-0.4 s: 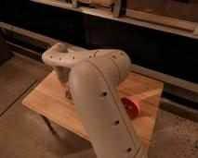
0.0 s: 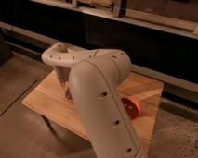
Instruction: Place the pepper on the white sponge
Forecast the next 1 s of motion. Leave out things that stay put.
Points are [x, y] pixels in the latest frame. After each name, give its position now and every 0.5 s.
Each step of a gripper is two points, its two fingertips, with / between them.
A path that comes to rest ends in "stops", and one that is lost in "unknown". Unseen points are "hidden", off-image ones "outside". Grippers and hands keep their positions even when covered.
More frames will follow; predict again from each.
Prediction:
robot gripper: [64, 89]/[76, 84] [61, 88]/[75, 81] [55, 85]/[70, 77]

